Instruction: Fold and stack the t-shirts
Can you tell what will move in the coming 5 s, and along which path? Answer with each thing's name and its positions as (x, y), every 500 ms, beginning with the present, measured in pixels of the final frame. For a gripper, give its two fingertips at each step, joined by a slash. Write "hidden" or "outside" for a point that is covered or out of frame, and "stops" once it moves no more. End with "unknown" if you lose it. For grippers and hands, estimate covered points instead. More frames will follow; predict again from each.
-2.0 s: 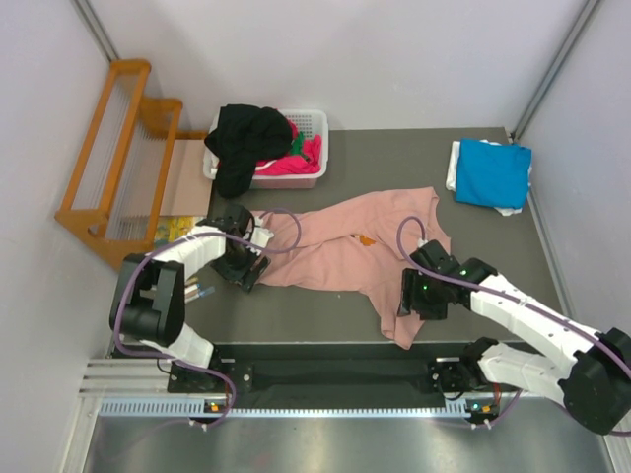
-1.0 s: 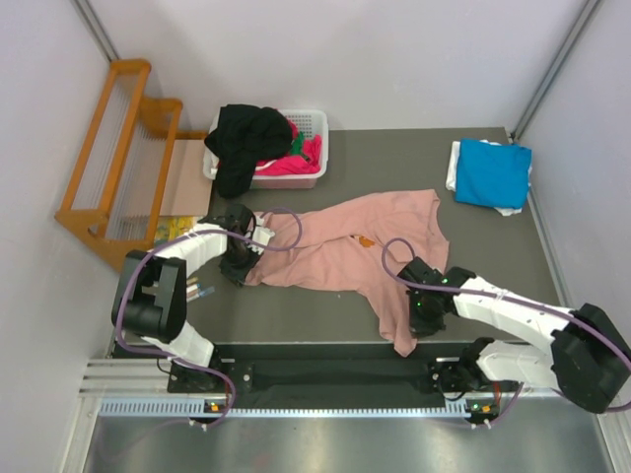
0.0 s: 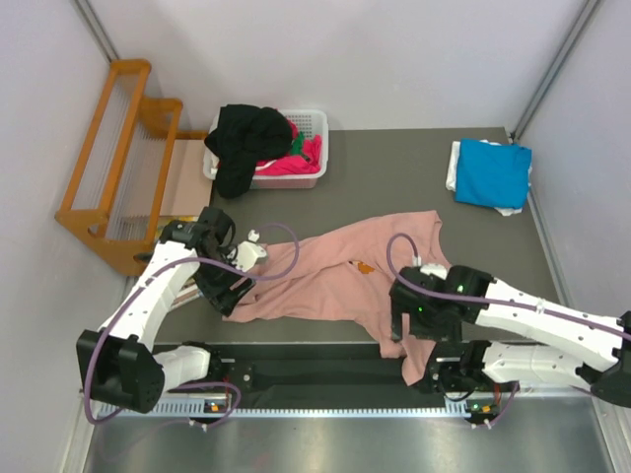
robot's left gripper: (215, 295)/(229, 314) (224, 278)/(244, 297) (240, 282)/(251, 289) (239, 284)/(257, 295) (243, 297)/(250, 303) (241, 296)/(247, 302) (245, 273)/(245, 273) (244, 267)/(244, 267) (245, 267)/(245, 267) (244, 269)/(244, 269) (243, 273)/(243, 273)
robot's right gripper: (397, 338)/(436, 340) (380, 282)/(415, 288) (379, 268)/(411, 273) (378, 267)/(409, 272) (382, 260)/(411, 265) (393, 266)/(400, 267) (399, 256)/(400, 256) (400, 250)/(410, 251) (398, 268)/(428, 272) (405, 265)/(435, 270) (416, 265)/(416, 265)

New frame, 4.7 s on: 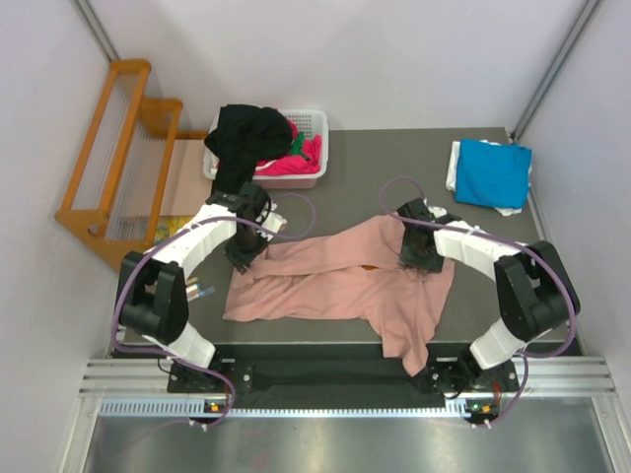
robot's right gripper: (410, 265)/(429, 269) (416, 260)/(417, 260) (407, 233)/(426, 237) (405, 258)/(431, 263) (405, 251)/(429, 255) (414, 244)/(434, 248) (410, 242)/(430, 247) (415, 247)/(439, 253) (423, 248)/(447, 256) (428, 248)/(449, 256) (417, 254)/(433, 259)

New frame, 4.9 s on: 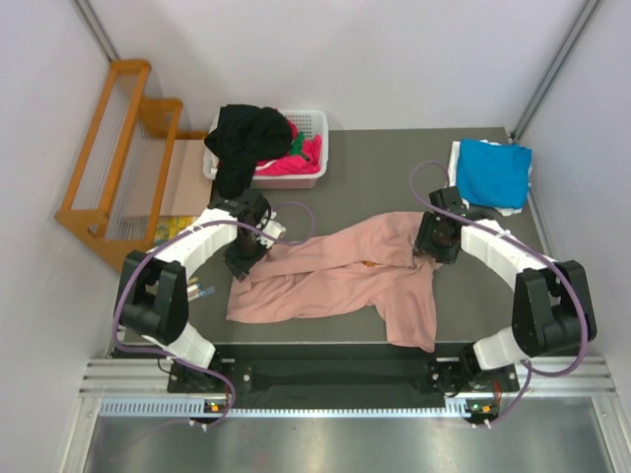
pink printed t-shirt: (347, 275) (348, 275) (348, 275) (348, 275) (348, 275) (348, 275) (348, 275) (346, 273) (337, 259) (316, 235) (317, 217)
robot's left gripper: (242, 279)/(242, 279) (241, 282)/(241, 282) (241, 281)/(241, 281) (241, 282)/(241, 282) (242, 282)/(242, 282) (240, 283)/(240, 283) (237, 280)/(237, 280) (232, 258)/(232, 258) (212, 214)/(212, 214) (191, 180)/(191, 180) (168, 161)/(168, 161)
robot's right gripper: (417, 253)/(436, 259) (419, 248)/(423, 250) (415, 248)/(429, 252) (413, 250)/(423, 253) (413, 246)/(421, 249) (415, 247)/(419, 248) (418, 248)/(418, 249) (424, 219)/(424, 219) (437, 185)/(437, 185) (449, 133)/(449, 133) (505, 114)/(505, 114)

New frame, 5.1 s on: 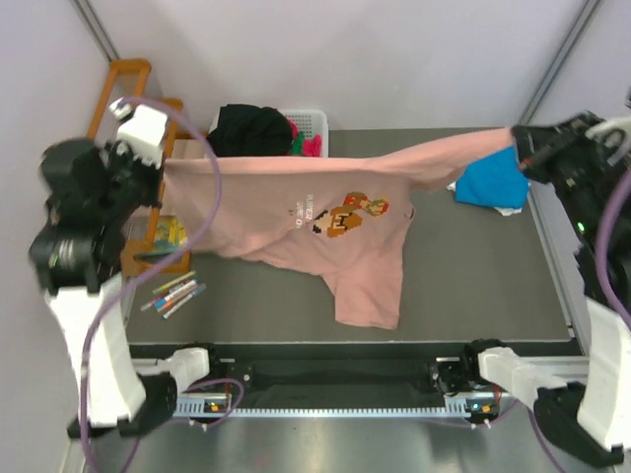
pink printed t-shirt: (317, 215) (369, 265) (363, 288) (330, 280) (325, 259) (311, 267) stops
robot's left gripper: (160, 165)/(160, 165) (148, 219)/(148, 219) (174, 217)/(174, 217) (215, 228)/(215, 228) (223, 200)/(223, 200) (219, 188)/(219, 188) (235, 206)/(235, 206) (236, 230)/(236, 230) (237, 234)/(237, 234) stops
robot's right gripper: (518, 123)/(518, 123) outside (614, 161)/(614, 161) (474, 158)/(474, 158) (483, 153)/(483, 153) (530, 144)/(530, 144) (372, 191)/(402, 194) (316, 189)/(339, 186) (294, 218)/(312, 215) (289, 202)/(300, 202) (292, 206)/(305, 205)

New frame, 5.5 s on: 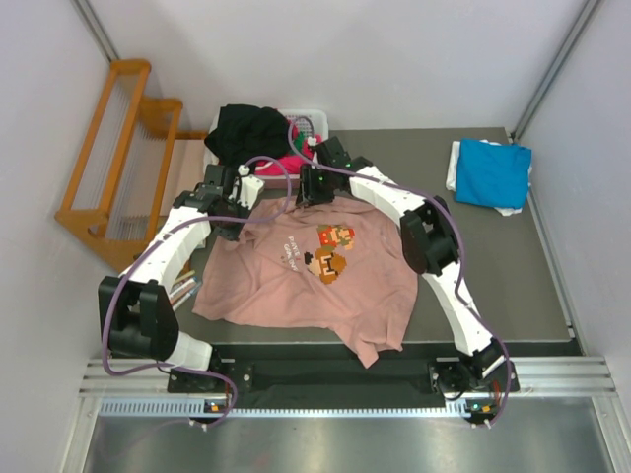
pink printed t-shirt: (310, 268) (310, 268) (311, 268) (319, 265) (326, 256) (355, 240) (338, 266) (253, 323) (266, 329) stops
robot's left gripper: (236, 236)/(236, 236) (236, 236)/(236, 236) (234, 235)/(234, 235) (237, 234)/(237, 234) (236, 232)/(236, 232) (221, 185)/(221, 185) (165, 215)/(165, 215) (194, 231)/(194, 231) (205, 229)/(205, 229) (208, 221)/(208, 221) (204, 221)/(204, 221)
robot's right gripper: (297, 204)/(307, 204) (302, 207)/(305, 207) (326, 212)/(326, 212) (404, 167)/(404, 167) (406, 161)/(406, 161) (465, 141)/(465, 141) (594, 158)/(594, 158) (501, 160)/(503, 160) (344, 282)/(368, 271) (293, 345)/(312, 319) (270, 357)/(283, 333)

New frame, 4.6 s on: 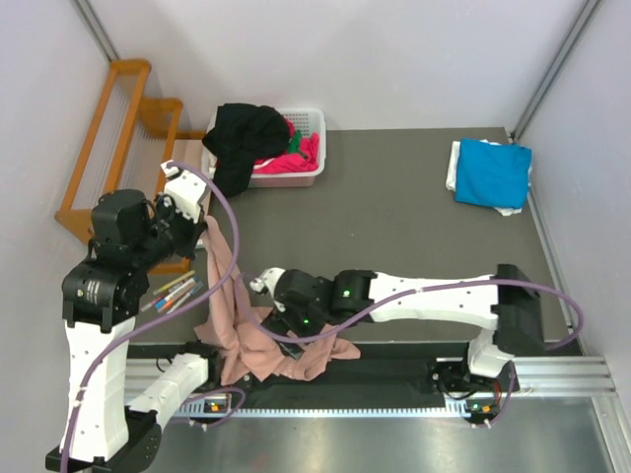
pink printed t-shirt: (264, 331) (264, 331) (264, 331) (264, 331) (264, 331) (264, 331) (264, 331) (264, 331) (267, 321) (294, 270) (311, 265)
robot's left gripper: (207, 221)/(207, 221) (205, 221)/(205, 221) (206, 221)/(206, 221) (204, 220)/(204, 220) (204, 221)/(204, 221) (204, 221)/(204, 221) (204, 221)/(204, 221) (203, 221)/(203, 221) (200, 219)/(200, 219) (216, 207)/(216, 207) (256, 201)/(256, 201)
robot's right gripper: (284, 351)/(302, 325) (271, 358)/(283, 335) (277, 359)/(287, 340) (277, 349)/(284, 339) (286, 357)/(294, 343) (273, 360)/(284, 341) (278, 361)/(286, 348) (281, 356)/(282, 355) (290, 319)/(290, 319) (352, 194)/(352, 194) (406, 175)/(407, 175)

